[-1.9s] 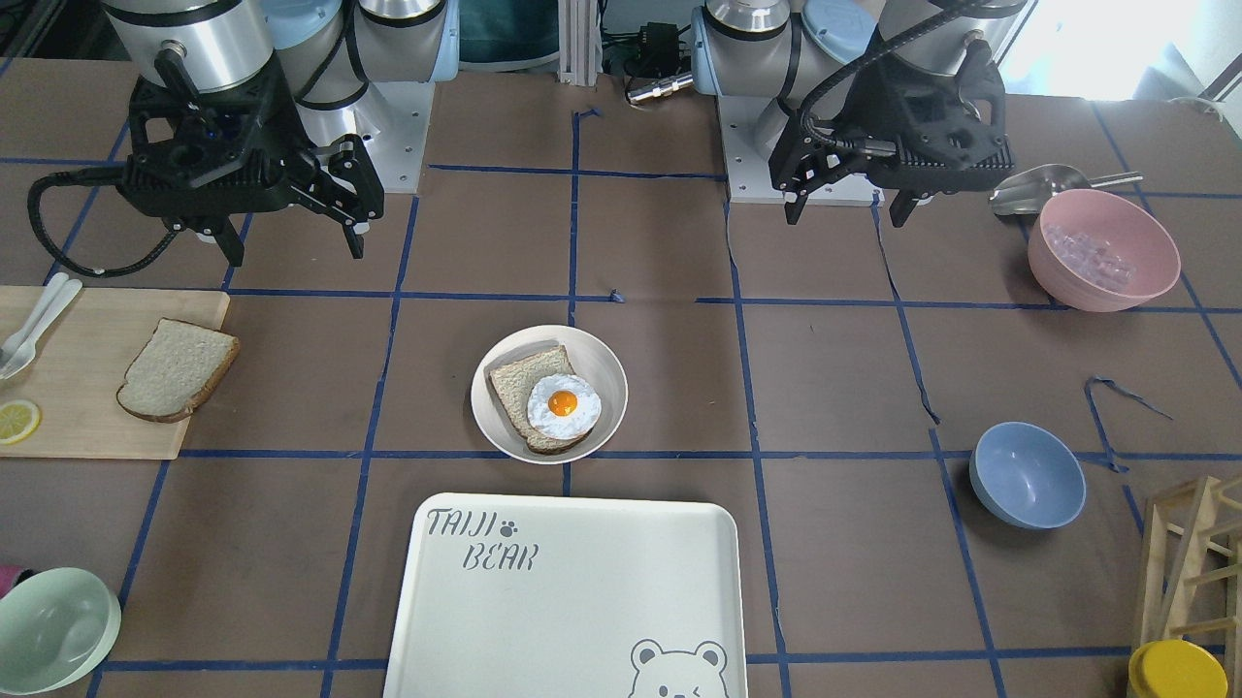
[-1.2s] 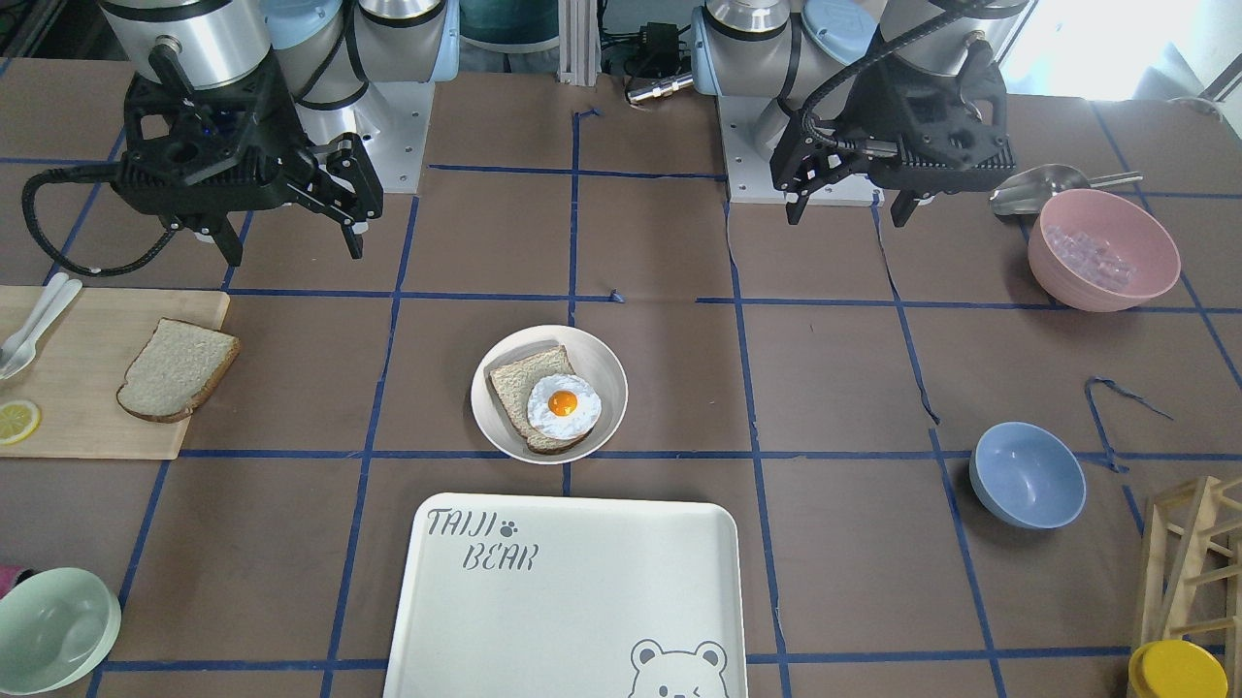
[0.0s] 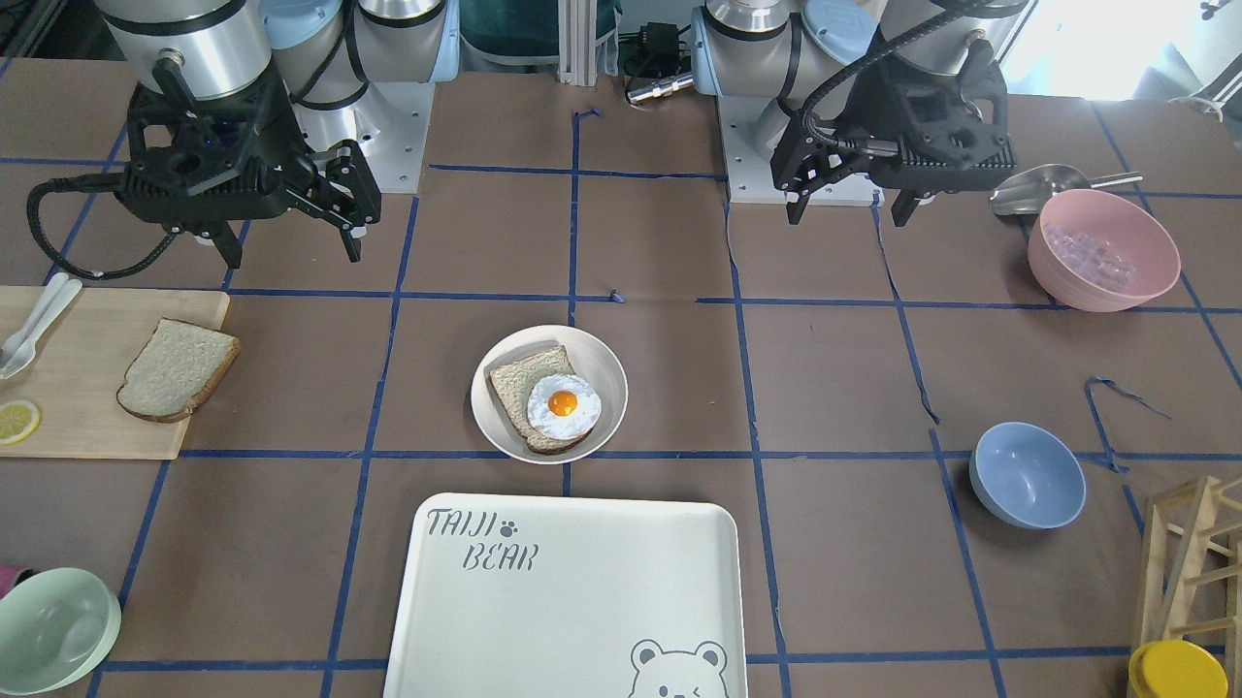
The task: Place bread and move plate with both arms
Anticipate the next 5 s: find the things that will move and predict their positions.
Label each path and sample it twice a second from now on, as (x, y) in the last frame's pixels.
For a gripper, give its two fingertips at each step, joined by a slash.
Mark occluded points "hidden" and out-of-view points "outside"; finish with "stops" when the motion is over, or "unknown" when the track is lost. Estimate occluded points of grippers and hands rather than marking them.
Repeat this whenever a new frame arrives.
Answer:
robot's right gripper: (353, 256)/(244, 262) (350, 257)/(240, 263) (339, 268)/(233, 271) (311, 291)/(210, 289) (310, 295)/(211, 294) (276, 332)/(188, 326) (253, 343)/(178, 331) (251, 352)/(179, 337) (245, 370)/(176, 356) (225, 372)/(193, 366) (214, 370)/(206, 368)

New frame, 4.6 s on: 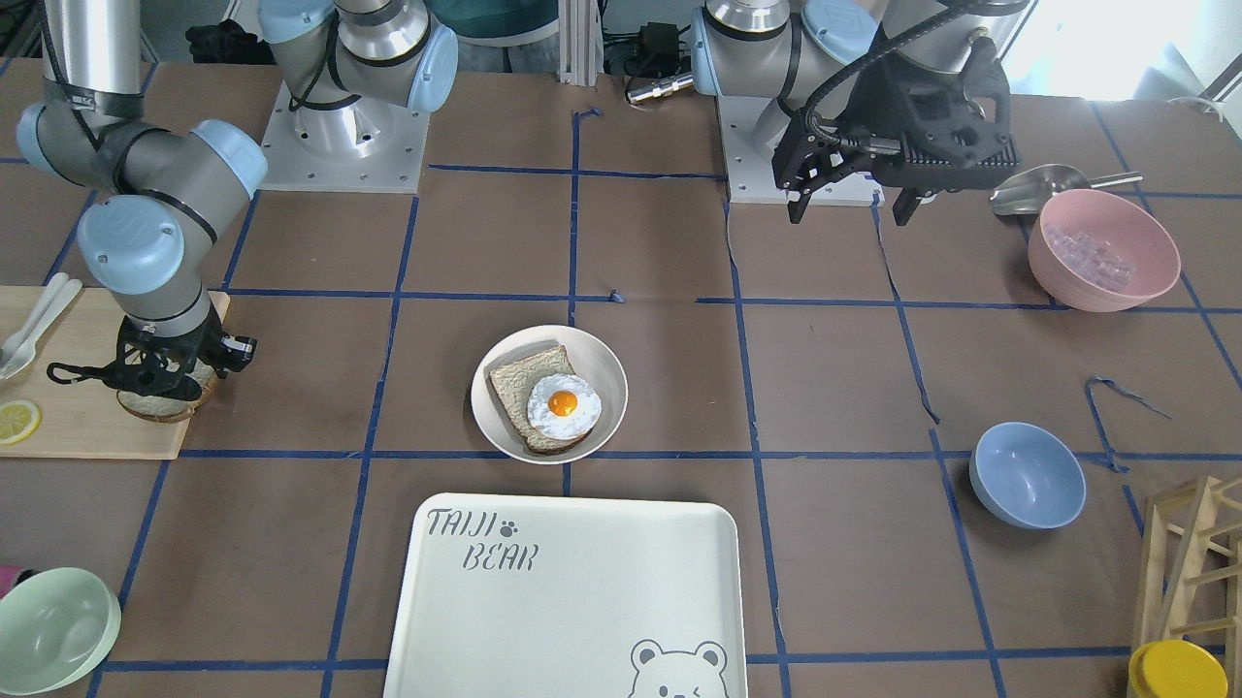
plain bread slice: (177, 368) (194, 390) (212, 412) (261, 426) (411, 414) (521, 404) (536, 400) (527, 396) (524, 395) (529, 398) (533, 401)
robot's right gripper: (225, 371)/(194, 366) (213, 370)/(206, 369) (218, 377)/(212, 376) (287, 390)/(280, 390) (480, 379)/(473, 380) (575, 367)/(569, 367) (570, 367)/(564, 366) (553, 366)/(548, 365) (554, 363)/(548, 362) (576, 359)/(545, 354) (580, 370)/(526, 364)

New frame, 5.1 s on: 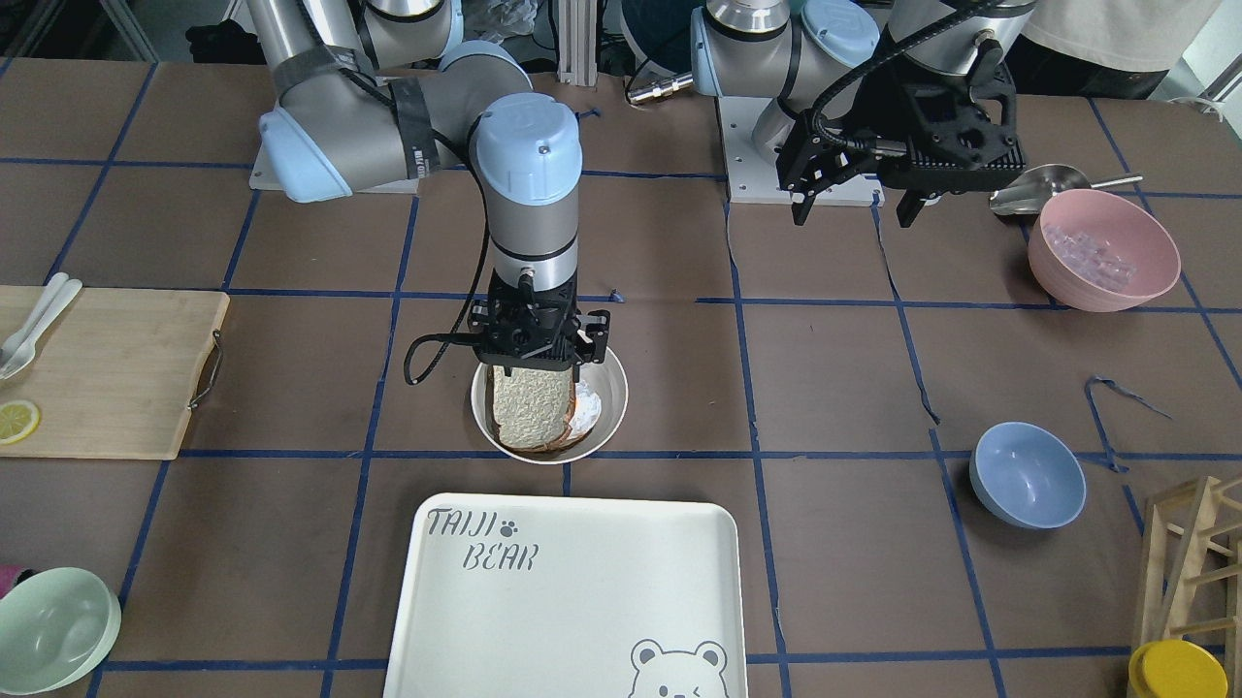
plain bread slice: (534, 401) (534, 399) (534, 397) (534, 396) (534, 396) (536, 404) (541, 420) (545, 435) (549, 481) (553, 553) (556, 584)
white plate with egg toast: (549, 394) (549, 394) (549, 394) (549, 394) (549, 394) (553, 402) (558, 417) (564, 431) (569, 477) (573, 549) (574, 580)
robot's left gripper: (893, 222)/(799, 221) (834, 272)/(751, 272) (729, 316)/(660, 329) (671, 328)/(614, 349) (644, 339)/(596, 360) (621, 353)/(611, 358) (618, 357)/(612, 359) (629, 384)/(626, 385) (642, 439)/(640, 440) (654, 517)/(651, 517) (652, 547)/(650, 547)
robot's right gripper: (567, 376)/(508, 371) (433, 348)/(336, 360) (334, 275)/(221, 292) (316, 258)/(202, 272) (338, 247)/(224, 264) (343, 252)/(231, 269) stops

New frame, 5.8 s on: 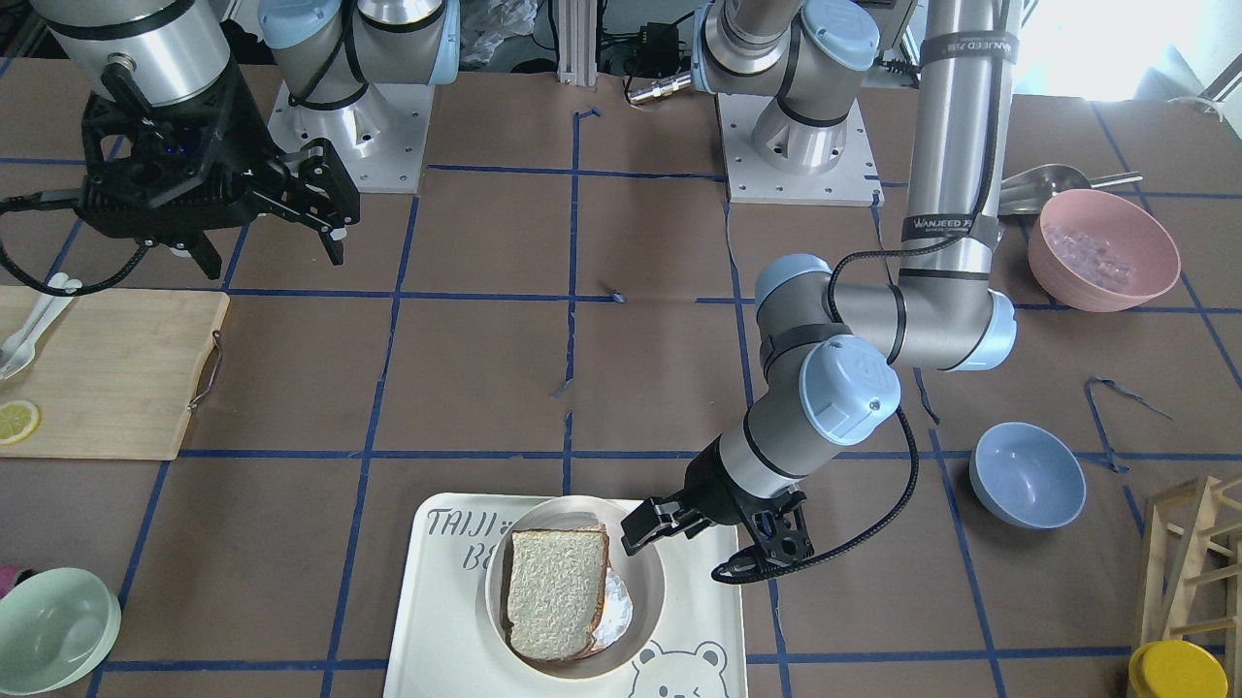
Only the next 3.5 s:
robot's left gripper: (692, 511)/(633, 528) (710, 390)/(640, 406) (740, 259)/(661, 265) (815, 229)/(727, 226) (848, 233)/(758, 232) (860, 246)/(768, 245) (876, 251)/(781, 252) (893, 245)/(797, 247)

